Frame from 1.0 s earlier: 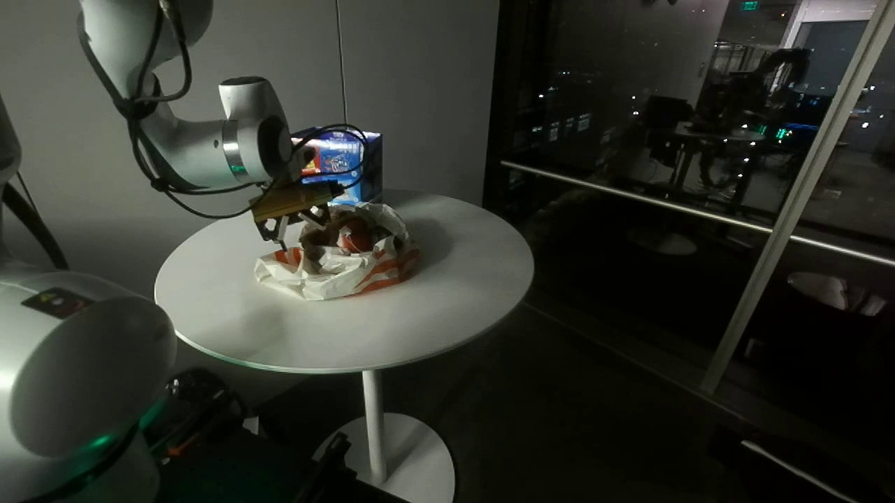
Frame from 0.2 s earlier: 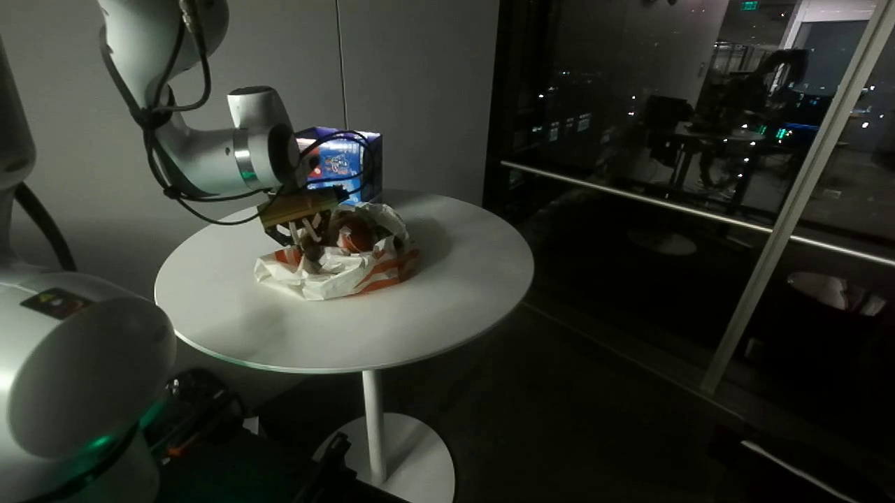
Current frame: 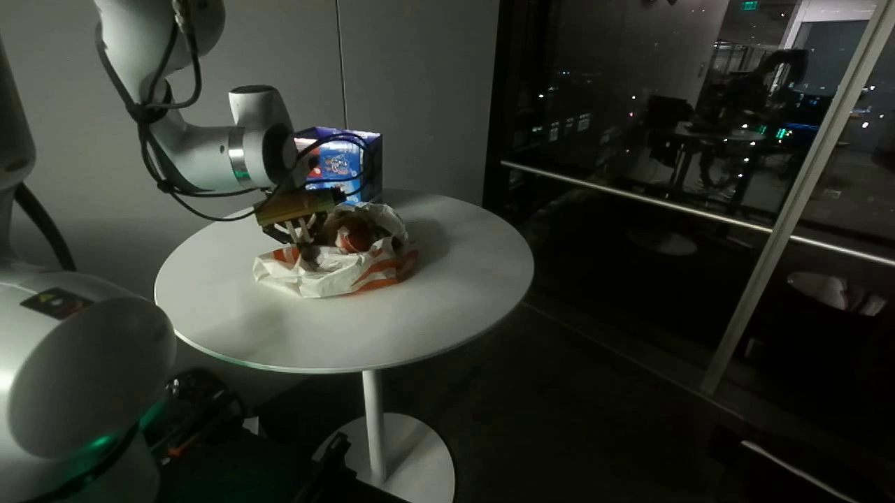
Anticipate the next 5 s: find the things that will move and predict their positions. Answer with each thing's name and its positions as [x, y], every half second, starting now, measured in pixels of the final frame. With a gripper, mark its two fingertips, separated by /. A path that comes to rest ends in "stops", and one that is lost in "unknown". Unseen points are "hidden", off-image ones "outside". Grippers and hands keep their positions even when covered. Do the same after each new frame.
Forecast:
white and orange plastic bag: [336, 256] [330, 257] [330, 257] [330, 257] [335, 255] [348, 251] [352, 250] stops
brown plush toy: [341, 235] [333, 238] [333, 238] [333, 237] [341, 234] [358, 225] stops
gripper: [309, 250]/[302, 252] [304, 250]/[287, 253] [304, 246]/[288, 248] [299, 247]/[295, 247] [313, 234]/[309, 235] [344, 212]/[341, 215] [339, 230]/[337, 233] [344, 234]/[342, 237] [340, 249]/[333, 255] [340, 235]/[314, 251] [323, 258]/[286, 271]

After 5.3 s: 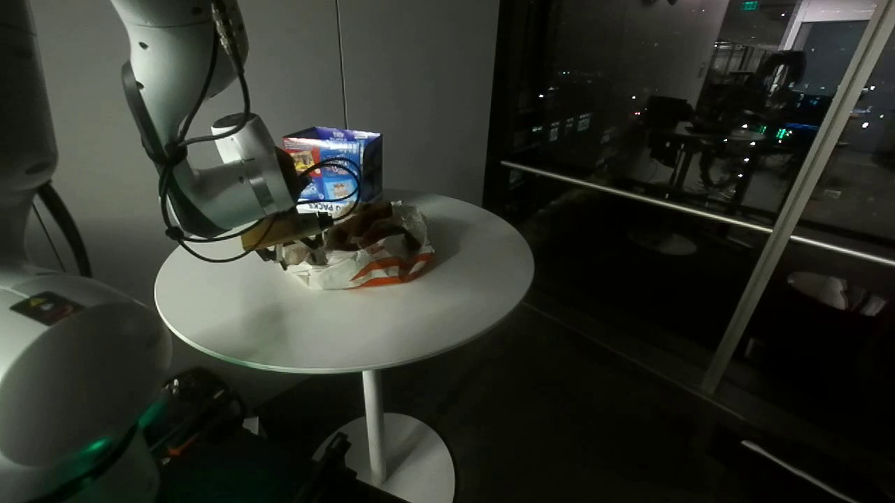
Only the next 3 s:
gripper: [313, 259]/[285, 267] [308, 251]/[301, 253] [314, 255]/[296, 260] [310, 256]/[306, 257] [307, 244]/[303, 245] [312, 242]/[293, 246] [319, 247]/[279, 253]

